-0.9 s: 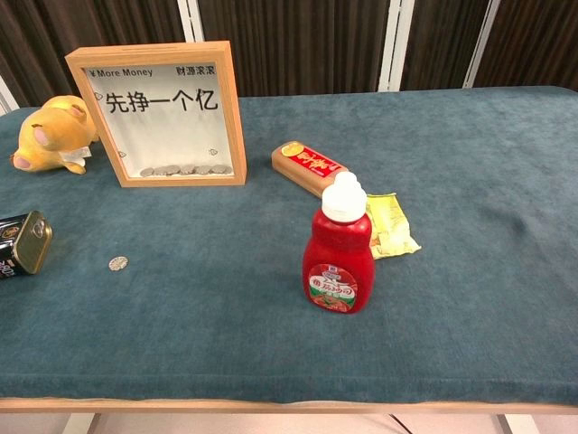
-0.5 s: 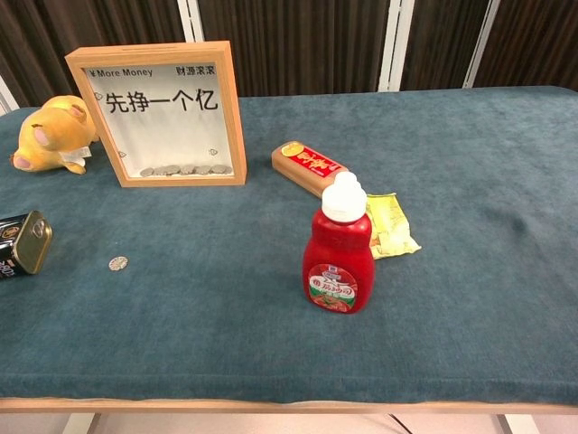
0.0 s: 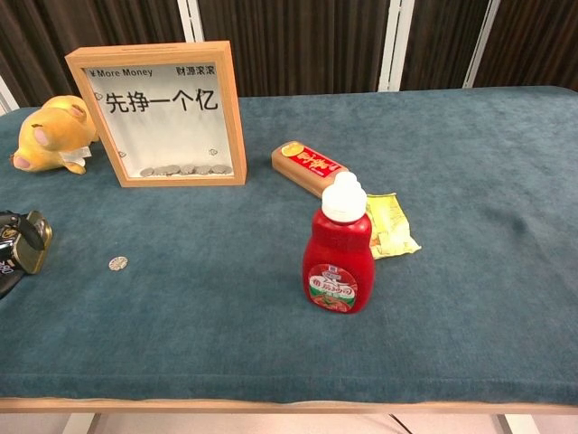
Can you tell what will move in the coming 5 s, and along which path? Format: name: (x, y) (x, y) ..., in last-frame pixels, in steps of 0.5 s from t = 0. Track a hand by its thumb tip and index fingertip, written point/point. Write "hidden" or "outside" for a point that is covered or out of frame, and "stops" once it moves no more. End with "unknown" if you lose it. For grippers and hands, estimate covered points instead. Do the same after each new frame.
silver coin: (118, 263) (118, 263) (118, 263) (118, 263) (118, 263) (118, 263) (117, 259) (107, 264) (108, 260) (107, 241) (82, 106)
left robot hand: (20, 273)/(41, 248) (71, 283)/(87, 258) (92, 280)/(107, 255) (103, 276)/(116, 255) (109, 275)/(120, 258) (109, 273)/(119, 258) (108, 272)/(118, 256) (106, 266)/(107, 261) (107, 262)/(107, 258) (107, 242)/(107, 238) (80, 109)/(80, 103)

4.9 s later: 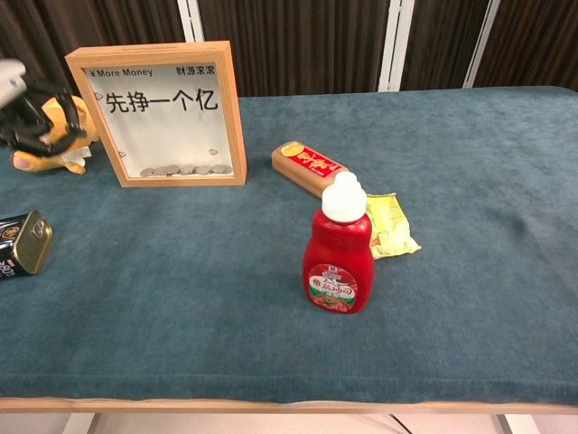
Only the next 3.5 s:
silver coin: (77, 130) (103, 10) (160, 18) (158, 30) (150, 37) (150, 59) (175, 134) (180, 169)
left robot hand: (75, 133)/(75, 127) (99, 14)/(99, 6) (154, 23)/(156, 14) (152, 34)/(154, 24) (144, 41)/(147, 31) (137, 47)/(144, 35) (134, 39)/(148, 25) (122, 9)/(128, 0)

